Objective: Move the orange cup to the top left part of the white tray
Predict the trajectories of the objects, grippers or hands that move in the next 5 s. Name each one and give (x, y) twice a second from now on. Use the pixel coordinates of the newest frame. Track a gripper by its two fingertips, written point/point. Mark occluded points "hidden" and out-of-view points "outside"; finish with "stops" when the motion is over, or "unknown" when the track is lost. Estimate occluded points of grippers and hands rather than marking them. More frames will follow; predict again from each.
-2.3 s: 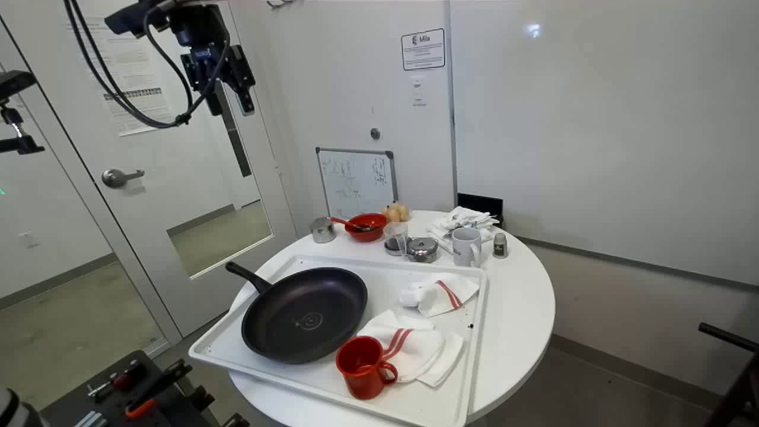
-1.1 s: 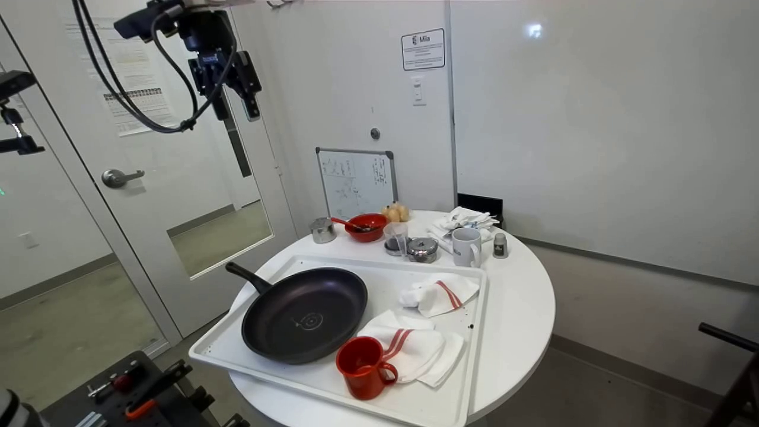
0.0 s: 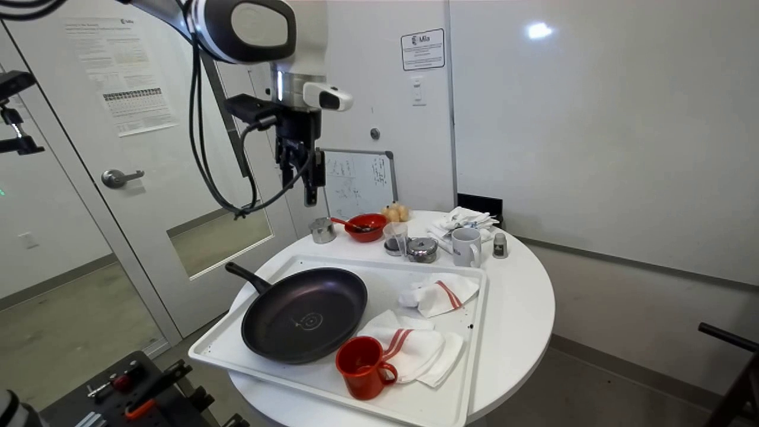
gripper: (312, 206)/(291, 191) (334, 241)/(319, 218) (338, 271)/(325, 245) (321, 306)/(313, 276) (319, 311)/(311, 280) (322, 312)/(315, 282) (335, 315)/(327, 284) (348, 324)/(339, 293) (358, 337)/(351, 305) (356, 346)/(350, 312) (355, 353)/(350, 319)

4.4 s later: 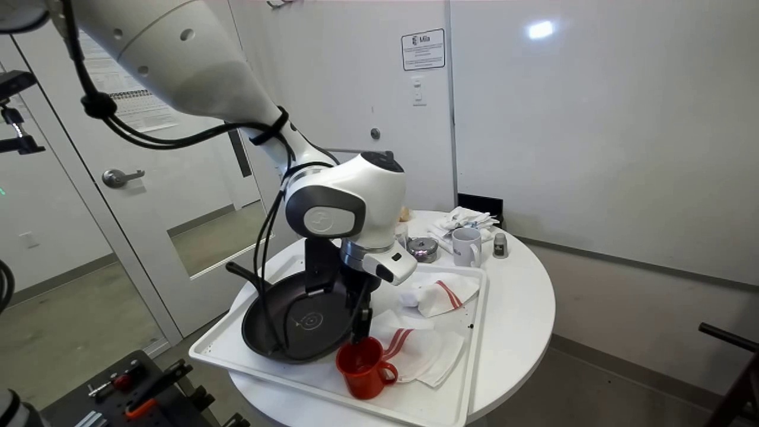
orange-red cup: (364, 368) (364, 368) (364, 368) (364, 368) (364, 368) (365, 369) (369, 368) (369, 341) (357, 298) (340, 259) (329, 244)
gripper: (357, 344)/(351, 311) (355, 352)/(350, 318) (356, 359)/(351, 324) (359, 369)/(356, 334) (360, 364)/(358, 341) (360, 356)/(360, 353) (364, 356)/(363, 354) (366, 331)/(366, 329) (353, 285)/(352, 283) (333, 250)/(332, 248) (319, 239)/(318, 238)

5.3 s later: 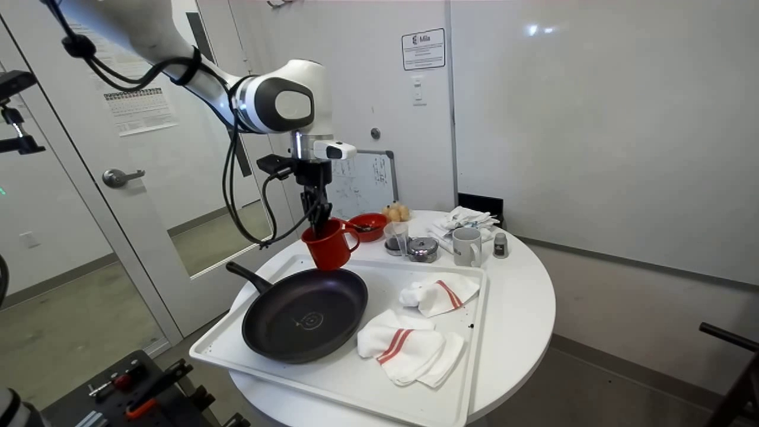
orange-red cup: (328, 244) (328, 245) (331, 235) (331, 221) (329, 219) (326, 217) (323, 221) (320, 235) (317, 247) (317, 254) (316, 254)
gripper: (320, 240)/(319, 239) (320, 241)/(319, 240) (322, 231)/(321, 230) (322, 216)/(321, 216) (319, 217)/(317, 217) (314, 214)/(312, 215) (314, 222)/(312, 222) (308, 236)/(306, 237) (306, 249)/(304, 249) (306, 256)/(304, 256) (306, 256)/(303, 256)

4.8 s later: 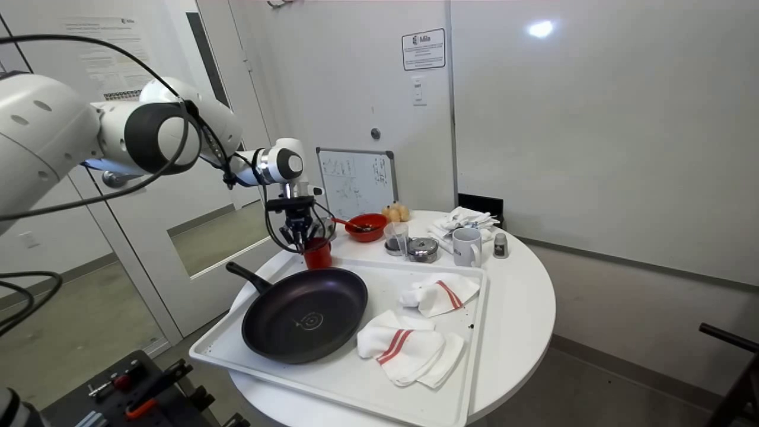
gripper: (306, 256)/(304, 256) (305, 256)/(303, 256) (301, 258)/(299, 258) (299, 263)/(297, 264) (299, 264)/(297, 264) (306, 264)/(290, 264) (311, 256)/(287, 256) (312, 234)/(288, 235) (323, 213)/(300, 214) (327, 217)/(307, 214) (318, 233)/(302, 226)

